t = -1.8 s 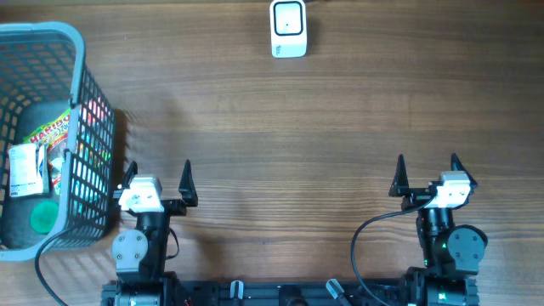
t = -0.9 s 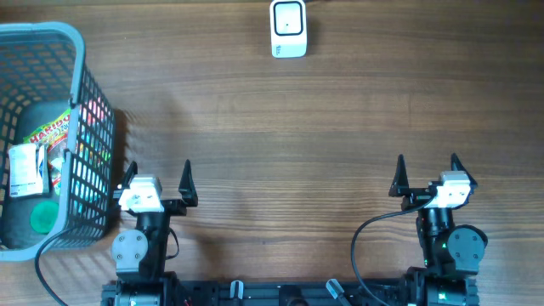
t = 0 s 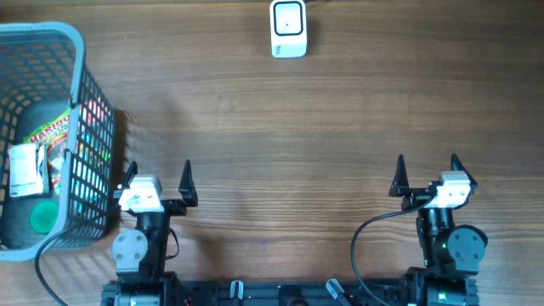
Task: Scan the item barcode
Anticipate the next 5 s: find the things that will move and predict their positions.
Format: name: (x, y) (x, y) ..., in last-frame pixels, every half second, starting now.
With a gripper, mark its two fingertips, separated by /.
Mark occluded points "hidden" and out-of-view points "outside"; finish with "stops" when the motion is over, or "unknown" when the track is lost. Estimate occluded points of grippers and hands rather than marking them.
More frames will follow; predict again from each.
robot's left gripper: (138, 163)/(184, 161) (138, 163)/(184, 161) (138, 163)/(184, 161) (138, 163)/(184, 161) (140, 162)/(186, 162) (149, 148)/(197, 158) (153, 103)/(198, 102) (7, 94)/(57, 53) (4, 199)/(5, 146) (37, 235)/(40, 191) (43, 245)/(41, 203)

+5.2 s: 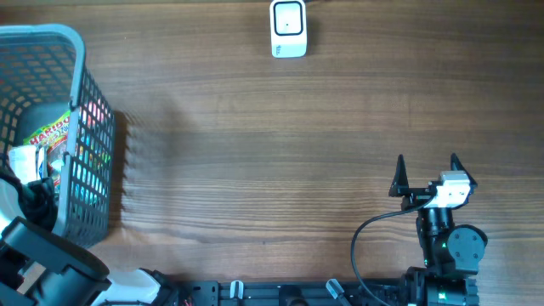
green-lidded jar: hidden (44, 209) (95, 73) (218, 123) (292, 152) stops
teal wipes packet: (85, 185) (85, 185) (85, 185) (85, 185) (85, 185) hidden hidden (85, 185) (82, 184) (80, 119) (188, 151)
robot's left gripper: (54, 246)/(51, 205) (43, 225)/(42, 202) (85, 85)/(92, 56) (253, 133)/(277, 122) (277, 168)/(303, 140) (50, 119)/(71, 59) (37, 189)/(36, 143) (68, 193)/(72, 156) (68, 173)/(68, 173) (92, 81)/(92, 81) (225, 140)/(225, 140)

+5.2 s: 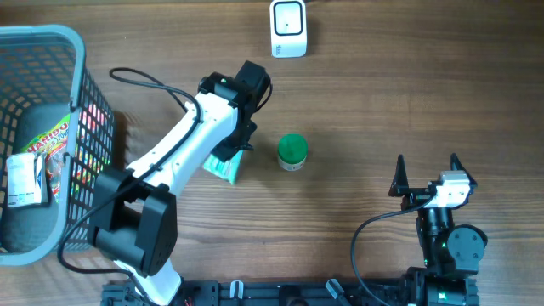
colourful Haribo bag: (65, 157) (65, 157) (65, 157) (65, 157) (66, 157) (67, 156) (67, 157) (67, 160) (69, 160) (72, 157) (91, 138)
robot's left gripper: (223, 151)/(230, 145) (185, 103)/(220, 69) outside (12, 184)/(11, 138) (53, 187)/(56, 149) (71, 164)/(71, 164) (22, 129)/(22, 129) (22, 124)/(21, 94) (34, 153)/(35, 108) (71, 184)/(76, 157) (73, 170)/(73, 170)

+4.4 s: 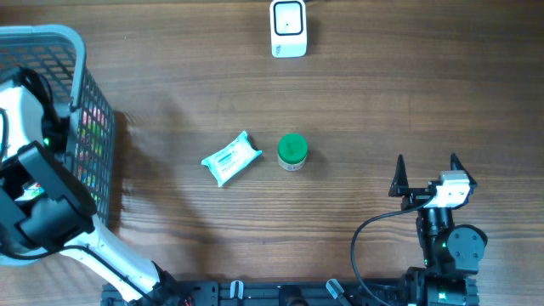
teal wipes packet: (231, 159) (231, 159) (231, 159) (231, 159) (231, 159) (231, 159) (226, 164) (223, 168) stops
colourful Haribo bag: (69, 160) (89, 140) (109, 121) (142, 114) (195, 126) (258, 114) (257, 121) (256, 126) (256, 123) stops
robot's left gripper: (66, 182)/(72, 147) (72, 172)/(72, 172) (26, 126)/(25, 126) (136, 109)/(136, 109) (187, 121)/(187, 121) (250, 109)/(250, 109) (249, 122)/(252, 120) (228, 134)/(262, 116) (185, 109)/(225, 83) (94, 123)/(131, 79) (36, 148)/(60, 93)

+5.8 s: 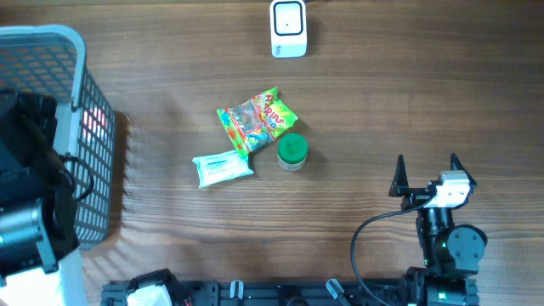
small red and white packet: (94, 123) (94, 123) (94, 123) (92, 123) hidden (42, 92) (43, 99) (46, 94) (114, 59) (192, 64) (254, 112)
robot's left gripper: outside/(11, 94) outside (30, 177)/(29, 132) (86, 143)/(90, 103) (97, 130)/(97, 129) (43, 96)/(43, 95) (37, 104)/(37, 103) (40, 98)/(40, 96) (79, 38)/(79, 37) (190, 54)/(191, 53) (266, 117)/(267, 117)

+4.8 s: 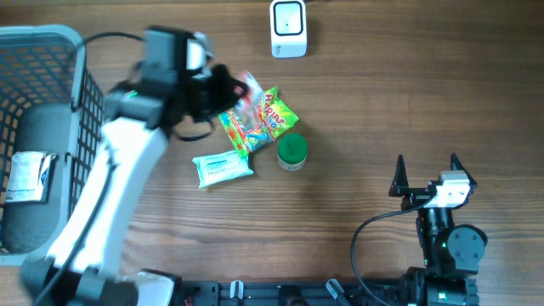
small red and white packet: (246, 95) (267, 138) (259, 147) stops
robot's left gripper: (242, 92)/(243, 92) (265, 134)/(266, 133) (244, 148)/(272, 136) (225, 103)/(267, 87) (50, 89)/(83, 42) outside (3, 195)/(4, 150) (16, 208)/(23, 169) (22, 213)/(28, 175) (32, 216)/(40, 183) (61, 179)/(63, 175)

